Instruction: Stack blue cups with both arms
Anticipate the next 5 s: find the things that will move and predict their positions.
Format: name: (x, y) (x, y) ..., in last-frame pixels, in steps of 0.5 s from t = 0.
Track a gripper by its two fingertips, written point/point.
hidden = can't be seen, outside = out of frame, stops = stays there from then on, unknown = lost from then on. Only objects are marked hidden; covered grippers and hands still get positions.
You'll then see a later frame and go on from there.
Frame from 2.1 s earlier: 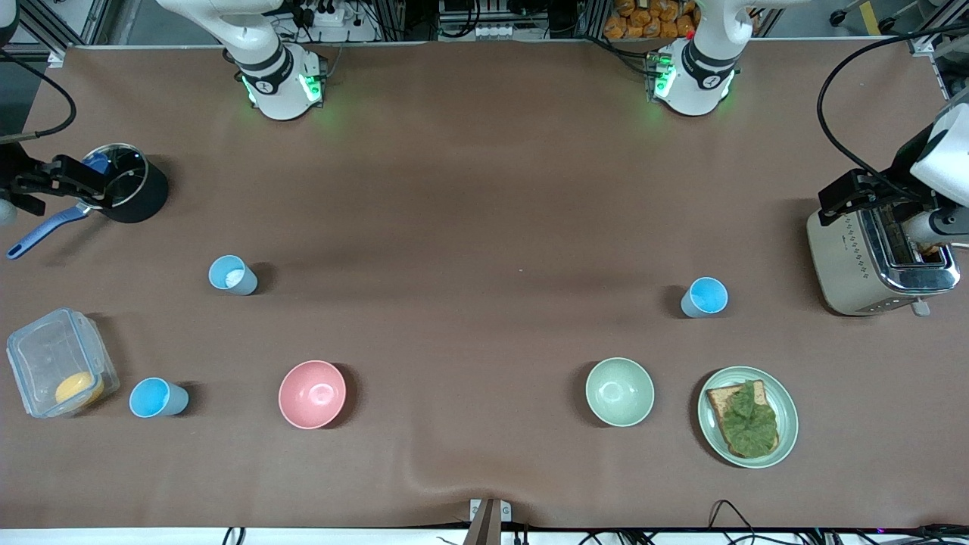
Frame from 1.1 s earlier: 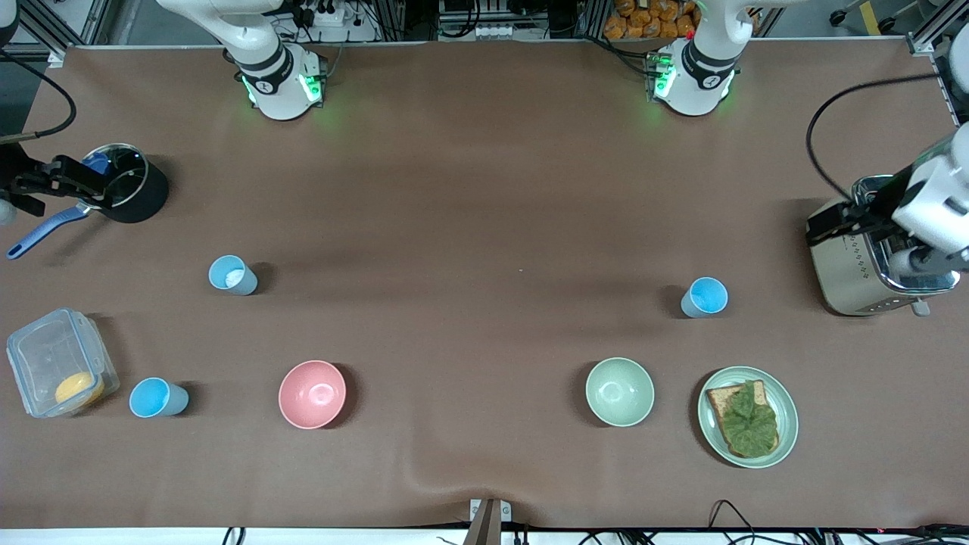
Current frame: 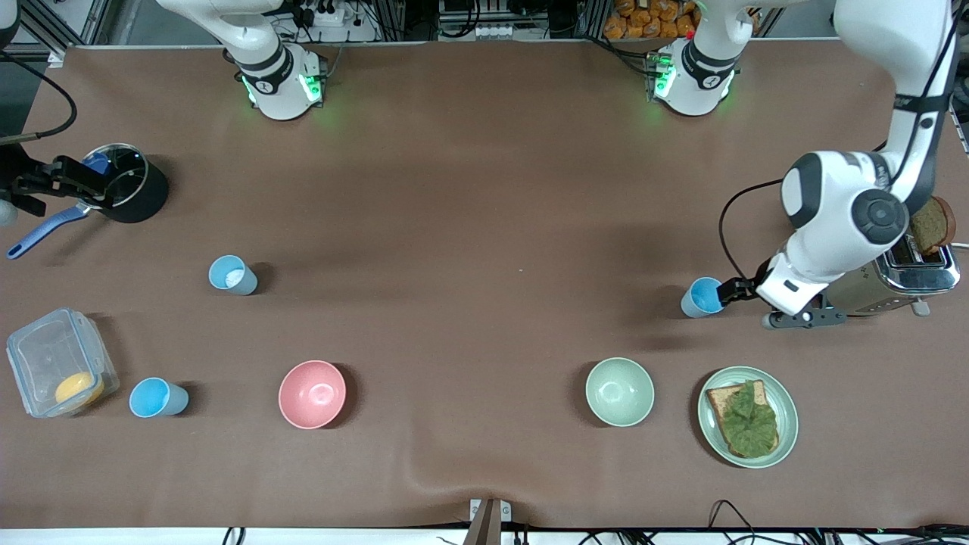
pale blue cup with white inside: (232, 276) (232, 276) (232, 276) (235, 278) (237, 279) (239, 279) (246, 278) (316, 271) (399, 264) (450, 262) (450, 262)
bright blue cup: (704, 297) (704, 297) (704, 297) (693, 300) (697, 298) (708, 293) (719, 285) (715, 279) (707, 279) stops
robot's left gripper: (724, 304)/(768, 301) (709, 304)/(750, 301) (708, 299)/(737, 297) (701, 301)/(703, 301) (711, 303)/(713, 303) (717, 296)/(719, 295) (735, 285)/(736, 285) (734, 282)/(736, 281) (718, 283)/(720, 283) stops
robot's right gripper: (47, 211)/(109, 205) (108, 234)/(164, 225) (186, 272)/(232, 263) (218, 267)/(259, 259) (225, 267)/(264, 260) (243, 265)/(257, 262) (244, 267)/(245, 267) (320, 258)/(321, 258) (426, 251)/(427, 251) (457, 257)/(459, 257) (435, 260)/(469, 263)

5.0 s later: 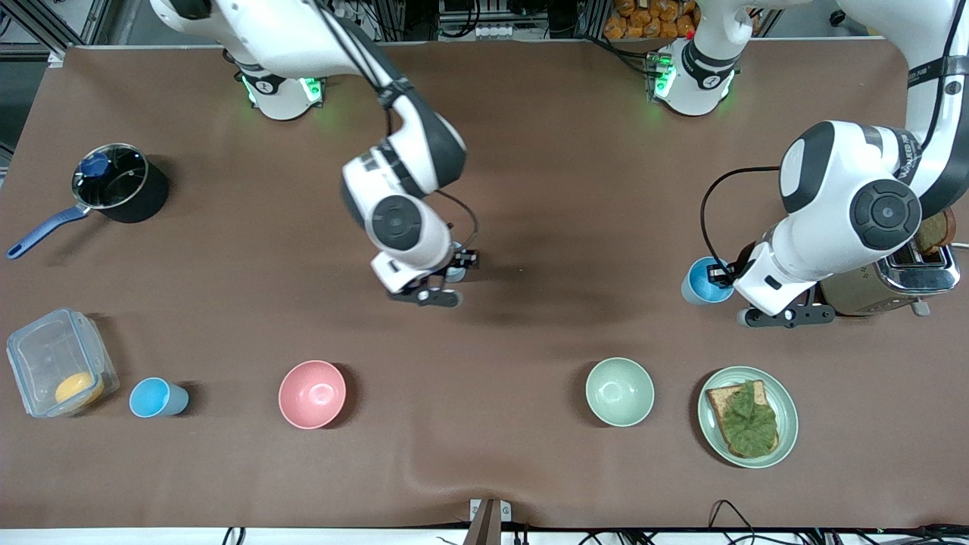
bright blue cup: (706, 282) (668, 278) (610, 272) (523, 264) (453, 257) stops
robot's left gripper: (721, 285)/(723, 285) (687, 281)/(689, 281) (629, 276)/(630, 276) (539, 264)/(540, 264) (465, 251)/(466, 250) (465, 248)/(467, 248) (461, 242)/(462, 241) (452, 256)/(476, 245) (525, 288)/(568, 264) (634, 281)/(683, 256) (738, 255)/(799, 244)
robot's right gripper: (431, 260)/(466, 264) (296, 275)/(343, 280) (167, 264)/(218, 266) (58, 221)/(118, 223) (49, 213)/(109, 216) stops

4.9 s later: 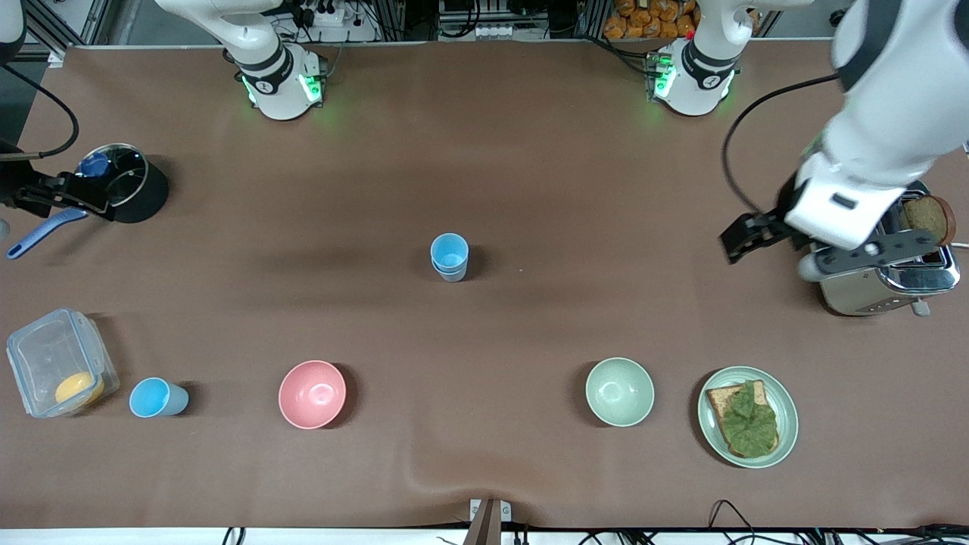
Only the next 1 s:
robot's left gripper: (730, 260)/(790, 247) (776, 226)/(842, 220) (809, 214)/(873, 209)

